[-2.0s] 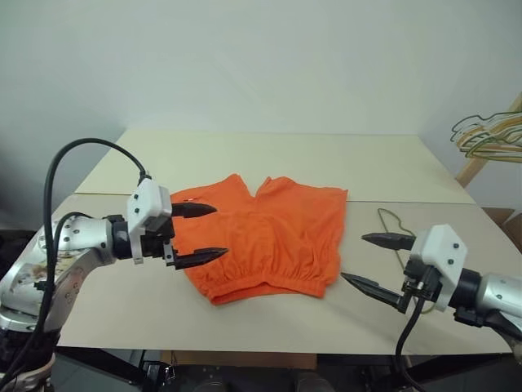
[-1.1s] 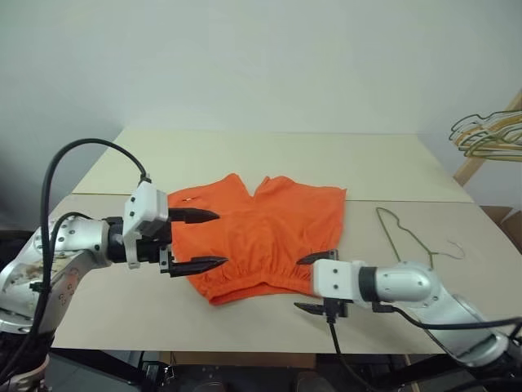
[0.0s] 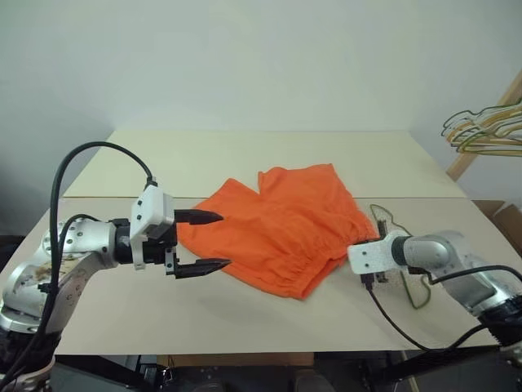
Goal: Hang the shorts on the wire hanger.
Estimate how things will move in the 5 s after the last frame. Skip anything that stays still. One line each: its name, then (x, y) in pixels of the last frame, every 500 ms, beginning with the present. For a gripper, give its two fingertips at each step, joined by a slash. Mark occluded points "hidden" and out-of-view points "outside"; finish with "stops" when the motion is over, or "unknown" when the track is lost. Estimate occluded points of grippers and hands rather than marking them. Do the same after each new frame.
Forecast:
orange shorts: (282, 229) (282, 229) (282, 229) (292, 231) (299, 233) (294, 229) (258, 243) (256, 247) (246, 86) (233, 194) (239, 229)
green wire hanger: (410, 256) (410, 256) (410, 256) (410, 256) (410, 256) (405, 252) (394, 249) (407, 256) (402, 251) (381, 237) (392, 245)
left gripper: (223, 218)/(232, 261) (224, 220)/(231, 264) (224, 221)/(231, 265) (200, 242)/(200, 282) (206, 234)/(200, 258) (204, 245)/(204, 252) (152, 297)/(150, 305) (168, 268)/(166, 274) (163, 2)/(160, 7) (156, 200)/(156, 205) (166, 248)/(158, 271)
right gripper: (352, 244)/(351, 255) (307, 263)/(308, 292) (297, 288)/(297, 294) (330, 282)/(330, 287) (331, 283)/(330, 287) (331, 279)/(330, 284) (322, 276)/(322, 283) (333, 248)/(333, 253) (342, 41)/(336, 46) (315, 167)/(314, 172) (333, 220)/(337, 240)

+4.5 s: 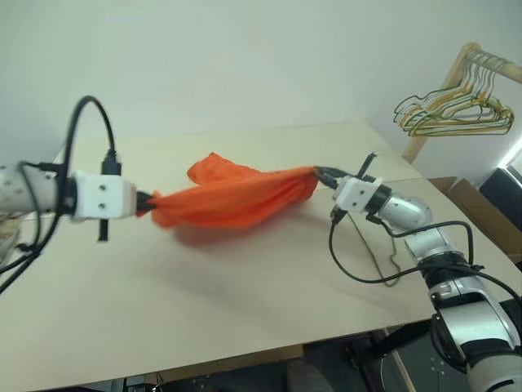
orange shorts: (233, 194) (239, 229) (245, 264) (245, 274) (245, 276) (245, 277) (242, 278) (236, 281) (233, 282) (232, 282) (236, 280)
green wire hanger: (381, 237) (392, 245) (404, 253) (410, 254) (417, 254) (423, 253) (340, 188) (314, 194) (311, 202) (311, 212) (333, 217)
left gripper: (156, 200)/(156, 205) (166, 248)/(158, 271) (176, 297)/(160, 336) (192, 277)/(182, 315) (222, 249)/(221, 284) (247, 223)/(252, 256) (265, 159)/(281, 180) (269, 206)/(269, 230) (265, 212)/(266, 224) (257, 215)/(259, 221) (247, 204)/(252, 220)
right gripper: (315, 167)/(314, 172) (333, 220)/(337, 240) (350, 272)/(361, 307) (370, 277)/(376, 307) (393, 276)/(396, 292) (412, 277)/(412, 281) (378, 206)/(376, 210) (365, 193)/(365, 198) (364, 201)/(362, 220) (363, 212)/(359, 242) (368, 237)/(365, 257)

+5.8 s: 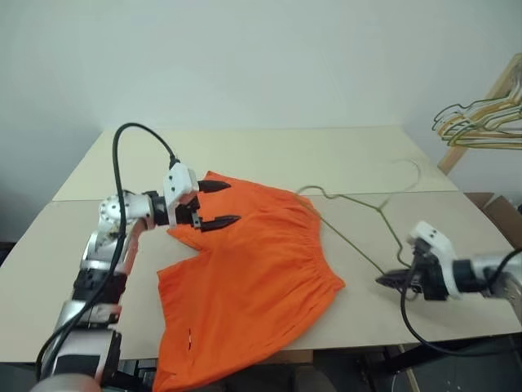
orange shorts: (242, 277) (249, 276) (255, 276) (254, 277) (249, 277) (246, 278) (246, 271) (248, 263) (246, 263) (240, 266) (237, 267)
green wire hanger: (367, 225) (389, 253) (400, 272) (394, 272) (375, 263) (348, 251) (339, 230) (316, 199) (292, 187) (284, 194) (282, 193)
left gripper: (232, 185)/(241, 217) (242, 206)/(248, 243) (250, 219)/(253, 259) (250, 226)/(252, 266) (248, 227)/(250, 268) (247, 226)/(249, 266) (247, 223)/(248, 264) (243, 163)/(245, 207) (244, 151)/(238, 190) (242, 180)/(236, 200) (238, 188)/(237, 193)
right gripper: (377, 278)/(375, 281) (391, 306)/(389, 309) (400, 325)/(399, 328) (397, 325)/(397, 328) (381, 315)/(381, 318) (352, 297)/(352, 301) (338, 275)/(338, 278) (333, 241)/(332, 245) (326, 224)/(325, 228) (324, 220)/(322, 227) (360, 220)/(348, 235)

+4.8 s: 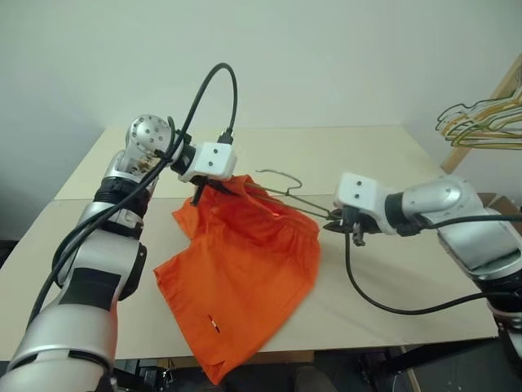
orange shorts: (237, 268) (236, 265) (235, 264) (237, 265) (254, 272) (256, 275) (252, 282) (253, 282) (253, 281) (271, 276) (340, 264)
green wire hanger: (281, 200) (283, 182) (285, 181) (279, 183) (257, 201) (253, 213) (255, 225) (261, 221) (266, 219) (310, 215) (411, 213)
left gripper: (238, 190)/(237, 195) (239, 185)/(238, 189) (242, 185)/(241, 189) (236, 188)/(236, 192) (218, 202)/(217, 207) (212, 210)/(210, 215) (219, 219)/(217, 224) (222, 213)/(221, 218) (225, 211)/(224, 216) (233, 161)/(236, 186) (247, 113)/(256, 150)
right gripper: (326, 217)/(323, 227) (409, 224)/(386, 247) (308, 234)/(292, 248) (306, 237)/(304, 241) (334, 233)/(332, 236) (339, 230)/(338, 234) (336, 210)/(322, 235) (306, 222)/(299, 242) (302, 234)/(300, 239) (336, 246)/(334, 250) (409, 256)/(407, 260)

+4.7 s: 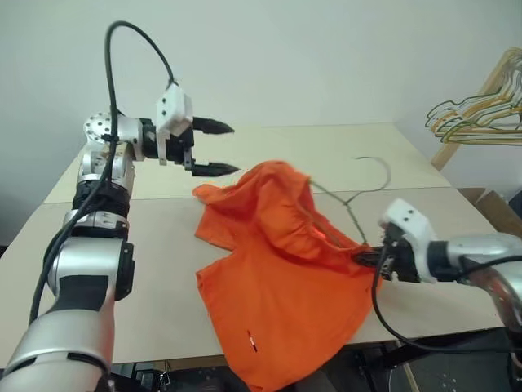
orange shorts: (281, 274) (379, 258) (458, 246) (490, 245) (502, 253) (510, 259) (513, 264) (515, 259) (517, 266) stops
green wire hanger: (334, 214) (461, 212) hidden hidden hidden hidden hidden hidden hidden hidden hidden
left gripper: (235, 131)/(241, 169) (255, 102)/(266, 138) (265, 91)/(279, 126) (265, 89)/(279, 123) (276, 94)/(285, 131) (281, 90)/(290, 123) (275, 91)/(287, 124) (263, 89)/(278, 124) (258, 92)/(275, 125) (256, 95)/(273, 129) (246, 113)/(263, 148)
right gripper: (355, 255)/(353, 259) (445, 257)/(443, 261) outside outside outside outside outside outside outside outside outside

